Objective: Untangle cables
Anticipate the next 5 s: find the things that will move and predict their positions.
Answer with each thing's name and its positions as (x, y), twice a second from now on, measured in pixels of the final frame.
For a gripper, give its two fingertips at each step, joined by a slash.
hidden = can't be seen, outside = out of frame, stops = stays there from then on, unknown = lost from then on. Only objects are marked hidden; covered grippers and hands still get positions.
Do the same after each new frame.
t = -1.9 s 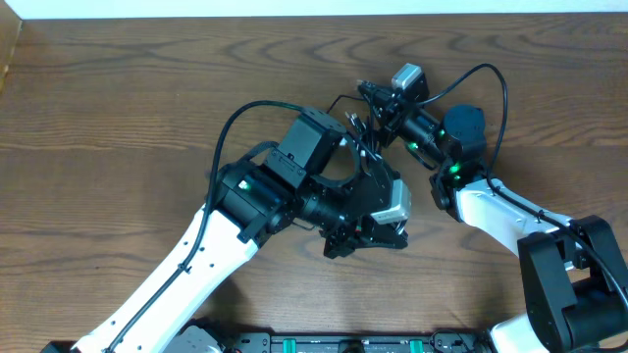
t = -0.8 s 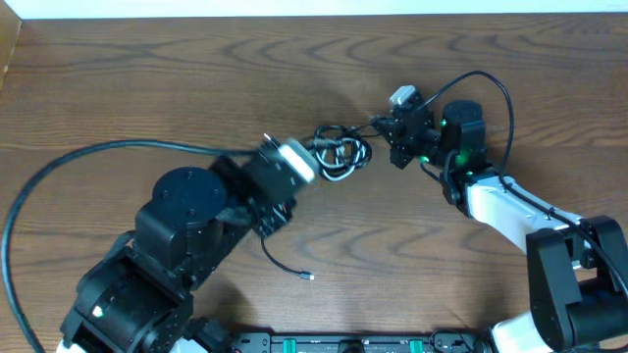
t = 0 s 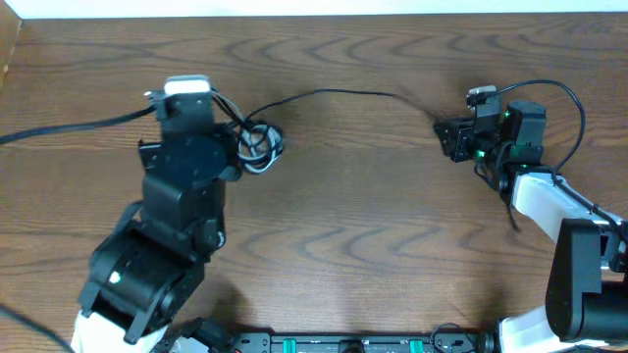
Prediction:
black cable: (270, 126) (309, 142) (334, 132) (364, 154) (371, 160) (384, 149) (398, 135) (400, 117) (395, 109) (385, 110) (379, 115)
white cable: (250, 137) (294, 167) (319, 145) (356, 164) (369, 168) (387, 152) (402, 137) (404, 116) (398, 108) (385, 109) (377, 115)
left gripper: (204, 114)/(198, 114) (273, 126)/(267, 124) (320, 108)/(315, 105) (357, 132)/(354, 126) (365, 150)/(361, 137) (372, 157)/(359, 125) (376, 159)/(361, 121) stops
right gripper: (434, 127)/(442, 119) (408, 135)/(422, 126) (373, 153)/(397, 133) (357, 161)/(377, 128) (351, 175)/(368, 143) (379, 131)/(384, 121) (403, 116)/(406, 110) (407, 95)/(410, 91) (397, 87)/(401, 83) (382, 90)/(386, 86) (374, 96)/(378, 92)

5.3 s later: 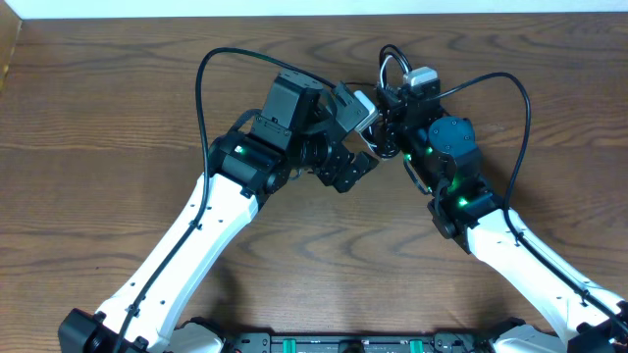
black cable: (385, 114) (390, 115) (411, 119) (413, 130) (409, 130) (405, 127) (401, 124) (406, 127) (405, 131) (396, 132) (401, 138)
white cable: (383, 116) (388, 115) (417, 122) (417, 131) (411, 127) (406, 120) (401, 113) (418, 113) (427, 119) (419, 127) (430, 127)
left gripper: (378, 160)/(361, 121) (350, 143)/(328, 112) (342, 155)/(333, 118) (358, 161)/(351, 120) (361, 178)/(356, 145) (360, 198)/(358, 176) (359, 218)/(359, 208) (323, 196)/(322, 190) (275, 162)/(274, 157) (238, 142)/(237, 137) (239, 146)/(239, 141)
right gripper: (378, 93)/(382, 89) (384, 89)/(388, 86) (411, 95)/(415, 91) (407, 107)/(409, 102) (404, 103)/(407, 97) (404, 94)/(407, 89) (404, 85)/(408, 80) (422, 86)/(426, 81) (434, 96)/(436, 91) (434, 113)/(435, 108) (441, 117)/(443, 112)

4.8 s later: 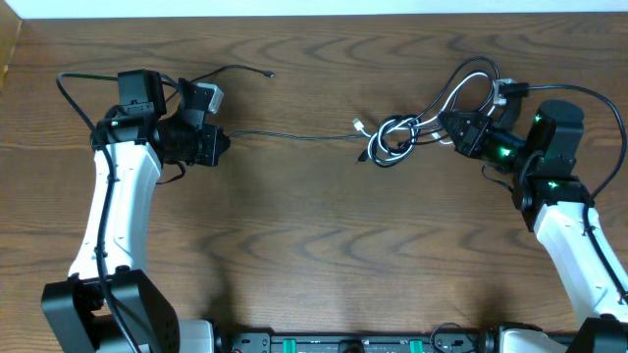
black cable: (394, 130) (406, 146) (398, 145) (386, 138) (373, 139) (371, 139) (371, 138) (365, 135) (344, 110) (344, 112) (336, 106)
white cable: (417, 126) (442, 128) (434, 123) (419, 115) (403, 119) (400, 120) (399, 120) (394, 118) (357, 95) (357, 100) (348, 94)
left gripper: (230, 143)/(230, 138) (258, 151)/(256, 144) (308, 166)/(300, 146) (360, 173)/(350, 134) (373, 172)/(365, 130) (374, 165)/(369, 134) (372, 157)/(369, 140) (364, 146)/(363, 140) (333, 123)/(332, 118) (334, 126)/(333, 121) (323, 120)/(322, 115)
right gripper: (438, 118)/(440, 113) (443, 115)/(445, 110) (435, 109)/(438, 104) (417, 101)/(420, 96) (394, 113)/(396, 108) (389, 113)/(399, 102) (388, 110)/(408, 91) (389, 104)/(417, 82) (389, 101)/(417, 82) (389, 101)/(417, 82) (403, 97)/(416, 92)

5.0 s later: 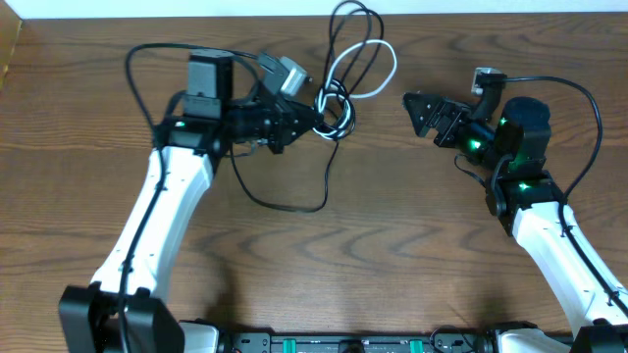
black cable: (336, 106) (337, 110) (344, 116) (360, 126) (358, 126) (355, 132) (319, 127) (275, 127) (304, 153) stops
white cable: (348, 94) (351, 104) (360, 111) (377, 125) (374, 126) (372, 126) (316, 114) (265, 118) (326, 127) stops
left gripper: (323, 120)/(322, 115) (322, 126)/(322, 121) (330, 133)/(330, 128) (345, 143)/(345, 138) (345, 143)/(345, 138) (346, 140)/(346, 135) (287, 116)/(286, 110) (220, 97)/(219, 92) (177, 103)/(175, 97) (234, 126)/(231, 118) (310, 162)/(299, 137)
right gripper: (403, 97)/(416, 92) (385, 114)/(414, 84) (382, 130)/(396, 97) (379, 145)/(384, 106) (383, 128)/(384, 121) (391, 124)/(392, 118) (434, 134)/(437, 129) (456, 144)/(460, 138) (475, 143)/(480, 137) stops

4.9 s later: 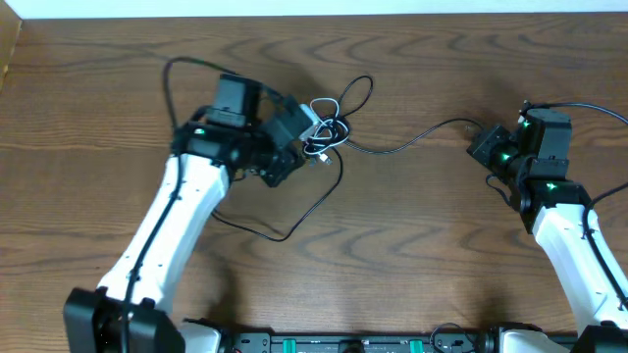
black cable: (304, 153) (304, 153) (304, 153) (304, 153) (301, 145) (295, 124) (247, 125) (213, 135) (211, 136) (253, 129) (291, 130)
white cable: (322, 130) (322, 130) (323, 130) (325, 129) hidden (285, 98) (236, 100) (203, 117) (202, 119) (253, 107) (300, 102)
left gripper: (304, 162)/(296, 137) (331, 165)/(310, 137) (333, 163)/(313, 133) (335, 155)/(318, 127) (329, 137)/(319, 122) (299, 103)/(295, 97) (211, 103)/(209, 97) (162, 122)/(159, 116) (162, 123)/(159, 117) (233, 108)/(232, 103) (290, 105)/(289, 100)
right gripper: (472, 140)/(477, 134) (472, 140)/(477, 134) (472, 138)/(477, 132) (472, 137)/(476, 131) (472, 135)/(476, 129) (470, 132)/(473, 127) (454, 134)/(457, 129) (437, 137)/(440, 133) (426, 137)/(432, 129) (390, 129)/(417, 109) (360, 136)/(396, 105)

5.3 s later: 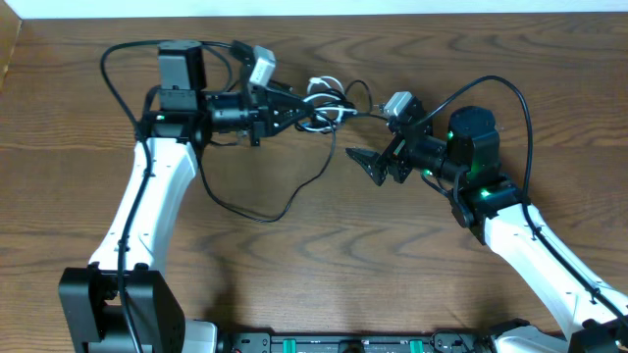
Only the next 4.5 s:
black cable: (312, 135) (339, 149) (347, 160) (337, 162) (334, 162) (321, 162) (312, 157) (312, 152) stops
white cable: (326, 104) (359, 117) (359, 121) (350, 121) (348, 121) (348, 130) (331, 128) (317, 124) stops
left gripper: (313, 111)/(313, 106) (349, 125)/(349, 120) (356, 125)/(356, 120) (336, 121)/(335, 116) (330, 119)/(329, 114) (328, 126)/(327, 121) (318, 128)/(317, 123) (310, 127)/(309, 122) stops
right gripper: (345, 150)/(381, 114) (347, 148)/(381, 114) (362, 135)/(372, 124) (353, 131)/(357, 125) (333, 134)/(335, 128) (345, 130)/(346, 124) (359, 125)/(360, 119) (364, 130)/(372, 113) (352, 142)/(372, 112) (334, 150)/(361, 120)

